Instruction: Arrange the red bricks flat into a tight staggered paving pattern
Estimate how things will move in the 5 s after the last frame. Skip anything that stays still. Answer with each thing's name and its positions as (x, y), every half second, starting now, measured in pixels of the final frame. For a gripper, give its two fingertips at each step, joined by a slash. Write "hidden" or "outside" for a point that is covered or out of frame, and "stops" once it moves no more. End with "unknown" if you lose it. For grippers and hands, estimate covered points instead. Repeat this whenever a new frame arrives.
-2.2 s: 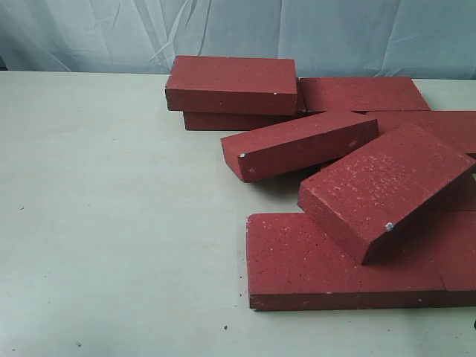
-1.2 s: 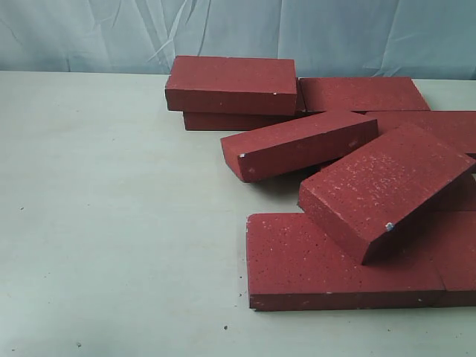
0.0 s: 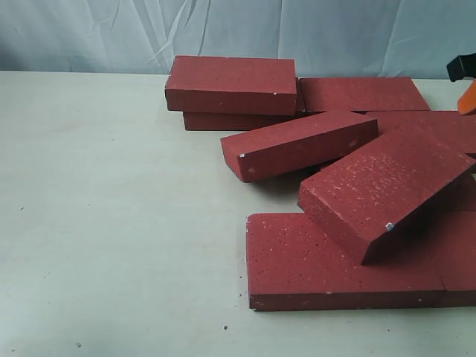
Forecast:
speckled red brick: (385, 189) (385, 189) (385, 189) (385, 189) (385, 189) (386, 188) (369, 173) (291, 137) (180, 157) (122, 203) (121, 227)
robot's right gripper: (462, 107)/(462, 107) (436, 116)/(473, 122) (428, 112)/(461, 113) (424, 139)/(455, 139) (421, 151)/(448, 147) (427, 151)/(449, 147) (438, 120)/(442, 120) (382, 77)/(383, 78) (254, 105)/(257, 106) (182, 164)/(185, 165) (187, 189)/(215, 191)

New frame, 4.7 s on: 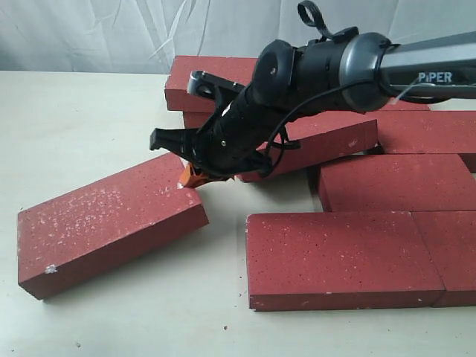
speckled red brick: (114, 224) (126, 229) stops
red brick: (300, 144) (300, 144) (300, 144) (300, 144) (280, 141) (261, 138) (248, 142) (237, 148) (233, 150) (233, 150) (233, 146)
red brick: (231, 85) (231, 85) (231, 85) (231, 85) (229, 84) (226, 83) (222, 83) (218, 84) stops
robot's right gripper: (187, 180)/(190, 180) (181, 180)/(225, 183) (341, 123)/(342, 123) (404, 119)/(405, 119) (382, 130)/(382, 130) (342, 143)/(342, 143) (305, 142)/(305, 142) (275, 134)/(276, 134) (262, 191)/(262, 191) (278, 186)/(278, 185) (285, 168)/(286, 168)

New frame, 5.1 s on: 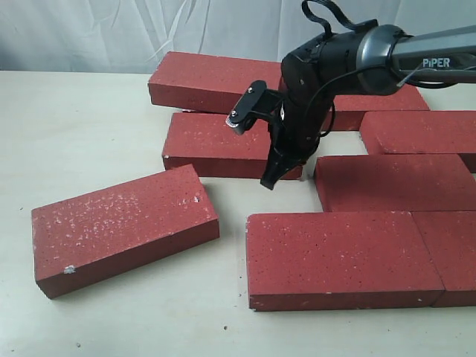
red brick: (234, 145) (236, 143) (237, 143) (237, 143) (237, 143) (237, 142) (237, 142) (237, 142) (237, 142) (243, 142) (257, 142)
robot's right gripper: (288, 166)/(289, 166) (301, 162)/(301, 162) (226, 122)/(226, 122) (229, 163)/(229, 163) (236, 159)/(236, 159) (230, 131)/(230, 131) (160, 101)/(160, 101) (143, 134)/(143, 134) (161, 134)/(161, 134) (166, 145)/(166, 145) (182, 146)/(183, 146)

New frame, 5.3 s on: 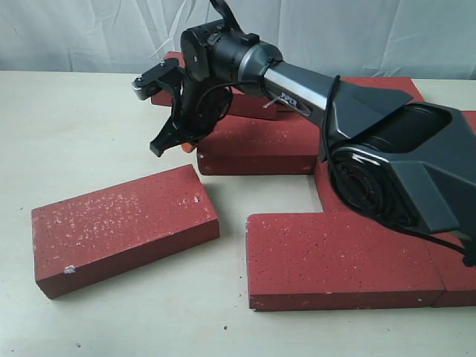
red brick: (266, 142) (277, 142) (292, 142) (300, 142) (309, 143) stops
robot's right gripper: (189, 147)/(189, 147) (200, 148)/(200, 148) (215, 147)/(215, 147) (224, 145)/(224, 145) (236, 149)/(237, 149) (234, 148)/(234, 148) (218, 127)/(218, 127) (255, 113)/(255, 113) (306, 140)/(306, 140) (324, 156)/(324, 156) (312, 167)/(312, 167)

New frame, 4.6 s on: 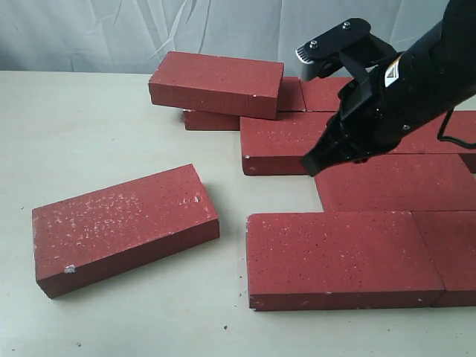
speckled red brick: (126, 229) (126, 229) (126, 229) (126, 229) (126, 229) (126, 229) (126, 229) (127, 227) (128, 225) (131, 219) (135, 212)
robot's left gripper: outside outside outside outside outside outside (16, 238)/(16, 238) (30, 231)/(30, 231) (39, 215)/(39, 215) (51, 173)/(51, 173) (52, 184)/(52, 184)
robot's right gripper: (324, 155)/(324, 155) (309, 166)/(309, 166) (300, 170)/(300, 170) (299, 169)/(299, 169) (268, 173)/(268, 173) (233, 177)/(233, 177) (226, 190)/(226, 190) (210, 205)/(210, 205) (222, 223)/(222, 223) (229, 217)/(229, 217) (241, 202)/(241, 202)

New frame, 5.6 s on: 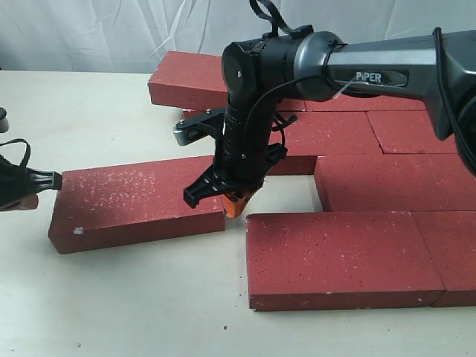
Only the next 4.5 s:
speckled red brick: (140, 202) (140, 202) (140, 203) (140, 204) (140, 205) (141, 206) (142, 205) (151, 204) (162, 203) (162, 203)
robot's left gripper: (32, 202)/(32, 202) (43, 200)/(43, 200) (44, 195)/(44, 195) (41, 196)/(42, 195) (53, 201)/(53, 201) (61, 206)/(61, 206) (62, 202)/(62, 202) (71, 199)/(71, 199) (83, 195)/(83, 195) (79, 194)/(79, 194)
robot's right gripper: (232, 213)/(232, 213) (231, 226)/(231, 226) (250, 201)/(250, 201) (229, 186)/(229, 186) (225, 209)/(225, 209) (241, 202)/(241, 202) (351, 186)/(351, 186) (357, 170)/(357, 170) (349, 174)/(350, 174) (285, 216)/(285, 215)

